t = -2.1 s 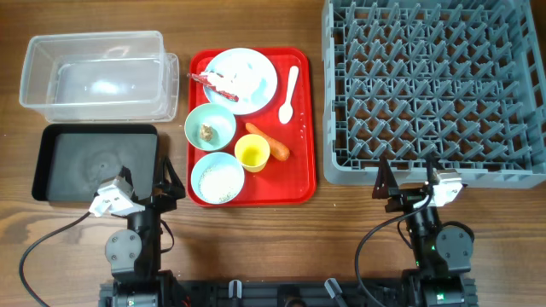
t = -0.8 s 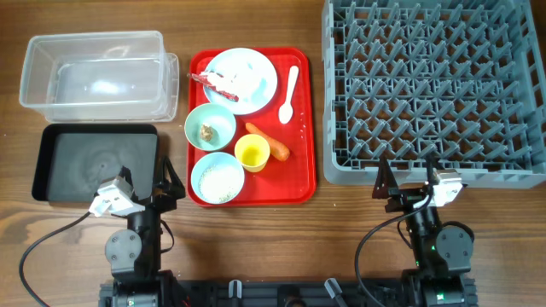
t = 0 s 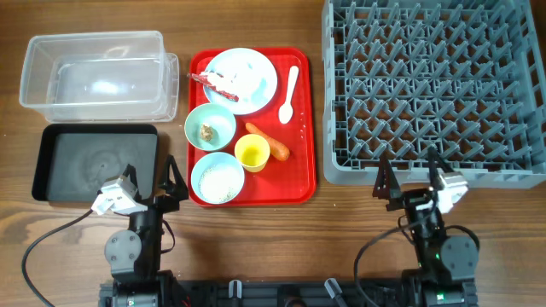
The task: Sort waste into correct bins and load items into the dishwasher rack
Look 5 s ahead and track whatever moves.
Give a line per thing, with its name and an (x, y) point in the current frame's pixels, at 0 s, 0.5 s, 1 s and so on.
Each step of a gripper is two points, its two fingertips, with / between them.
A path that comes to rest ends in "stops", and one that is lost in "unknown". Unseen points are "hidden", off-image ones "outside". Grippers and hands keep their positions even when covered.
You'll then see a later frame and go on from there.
green bowl: (210, 127) (210, 127) (210, 127) (210, 127) (210, 127) (206, 120) (124, 147) (109, 143) (145, 135) (202, 130) hidden
brown food scrap: (206, 132) (206, 132) (206, 132) (206, 132) (206, 132) hidden (99, 159) (106, 170) hidden hidden (106, 177)
robot's left gripper: (132, 165)/(169, 156) (129, 142)/(171, 138) (125, 117)/(169, 108) (185, 109)/(223, 96) (223, 124)/(241, 121) (232, 120)/(232, 120) (116, 126)/(116, 126) (97, 129)/(97, 129) (187, 99)/(187, 99) (231, 128)/(231, 128) (210, 144)/(235, 143)
robot's right gripper: (384, 155)/(428, 147) (398, 154)/(451, 140) (368, 108)/(416, 85) (355, 103)/(395, 98) (357, 108)/(389, 105) (358, 111)/(388, 108) (358, 111)/(388, 109) (358, 114)/(388, 112) (358, 114)/(388, 112) stops

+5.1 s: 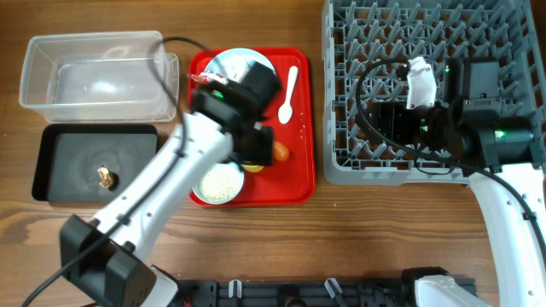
yellow cup: (252, 153) (252, 153) (259, 136) (274, 100) (293, 80) (305, 83) (322, 75) (355, 82) (376, 130) (378, 151) (375, 150)
robot's left gripper: (228, 156)/(255, 157) (257, 151)/(278, 154) (266, 158)/(266, 158) (266, 85)/(266, 85) (292, 91)/(292, 91) (292, 88)/(292, 88) (292, 87)/(292, 88) (289, 83)/(291, 86) (224, 87)/(237, 86) (215, 93)/(239, 91) (237, 183)/(255, 184)
robot's right gripper: (357, 118)/(388, 116) (357, 117)/(388, 115) (357, 116)/(388, 113) (331, 109)/(352, 85) (316, 93)/(320, 68) (302, 93)/(304, 71) (302, 97)/(304, 77) (376, 80)/(395, 81) (380, 136)/(411, 140) (369, 125)/(410, 130) (372, 97)/(416, 102)

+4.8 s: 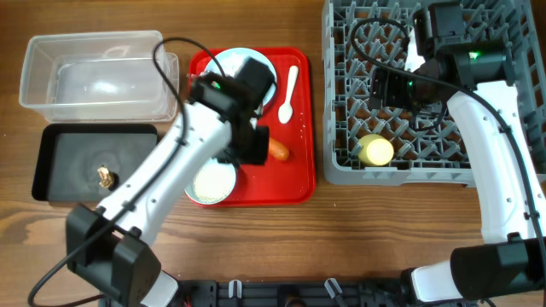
light blue bowl: (209, 178) (209, 178) (211, 178) (213, 178) (176, 162) (139, 147) (106, 133) (92, 137) (85, 142) (119, 142) (236, 149)
white rice: (212, 182) (212, 182) (214, 182) (216, 182) (176, 175) (136, 168) (105, 163) (112, 167) (108, 169) stops
robot's left gripper: (240, 160)/(259, 161) (229, 173)/(242, 174) (235, 178)/(240, 178) (238, 176)/(243, 177) (258, 173)/(258, 173) (134, 127)/(134, 127) (104, 117)/(104, 117) (77, 126)/(77, 126) (75, 131)/(75, 131) (82, 127)/(82, 127) (259, 153)/(259, 153)

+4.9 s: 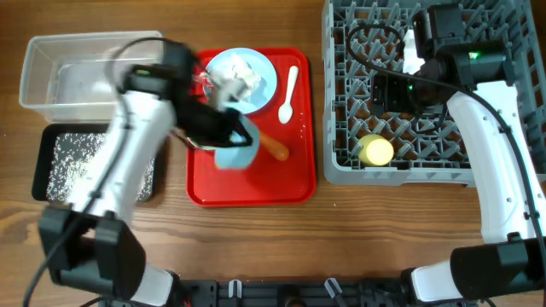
light blue bowl: (235, 144) (237, 170) (241, 173) stops
crumpled white napkin: (236, 78) (236, 78) (236, 78) (236, 78) (236, 78) (235, 80) (204, 49) (125, 44) (114, 63) (104, 82) (104, 82)
red wrapper: (214, 86) (214, 86) (214, 86) hidden (214, 86) (219, 87) (225, 84) (227, 83) (227, 83) (227, 83) (193, 72)
robot's left gripper: (246, 139)/(246, 139) (263, 176)/(263, 176) (257, 174)/(273, 179) (226, 119)/(255, 115) (204, 66)/(241, 64) (221, 85)/(251, 87) (230, 68)/(230, 68) (98, 43)/(101, 42) (144, 40)/(182, 29) (218, 79)/(251, 72) (225, 85)/(236, 82)
robot's right gripper: (373, 103)/(416, 105) (372, 102)/(416, 103) (372, 100)/(416, 102) (362, 94)/(403, 96) (361, 95)/(403, 97) (361, 92)/(403, 94) (361, 92)/(403, 95) stops

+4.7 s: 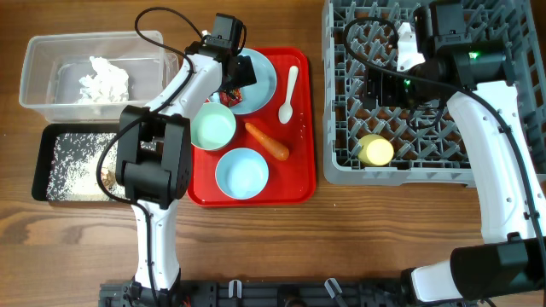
red wrapper: (227, 83) (170, 64) (127, 62) (109, 80) stops
carrot: (269, 142) (269, 142) (269, 142) (269, 142) (269, 142) (269, 142) (257, 144) (200, 154) (142, 163) (119, 169) (119, 169)
robot's left gripper: (216, 84)/(247, 76) (230, 84)/(230, 84) (102, 63)/(131, 47) (213, 109)/(256, 96) (255, 127)/(292, 108) (260, 145)/(282, 127) (275, 140)/(279, 137) (190, 111)/(195, 106) (106, 164)/(108, 159) (98, 165)/(113, 143) (126, 126)/(165, 100)
robot's right gripper: (361, 95)/(403, 97) (362, 99)/(404, 100) (361, 94)/(403, 96) (361, 94)/(403, 96) (361, 95)/(403, 96) (361, 96)/(404, 98) (361, 97)/(404, 98) (361, 97)/(404, 97) (361, 98)/(404, 98) (361, 100)/(405, 101) (236, 79)/(272, 71)

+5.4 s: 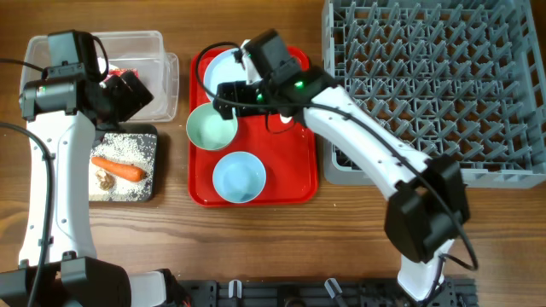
green bowl: (212, 127) (212, 127) (229, 114) hidden hidden (363, 38) (363, 38) (363, 38) (363, 38) hidden (363, 38)
light blue bowl: (239, 177) (239, 177) (240, 177) (240, 177) (240, 177) (240, 177) (240, 177) (240, 177) (258, 125) (406, 39) (392, 63)
robot's right gripper: (215, 105)/(250, 100) (229, 129)/(248, 130) (251, 118)/(251, 118) outside outside (344, 5)/outside (273, 51)/(305, 33) (249, 169)/(271, 168) (284, 123)/(285, 123) (419, 39)/(419, 39) (396, 53)/(397, 53)

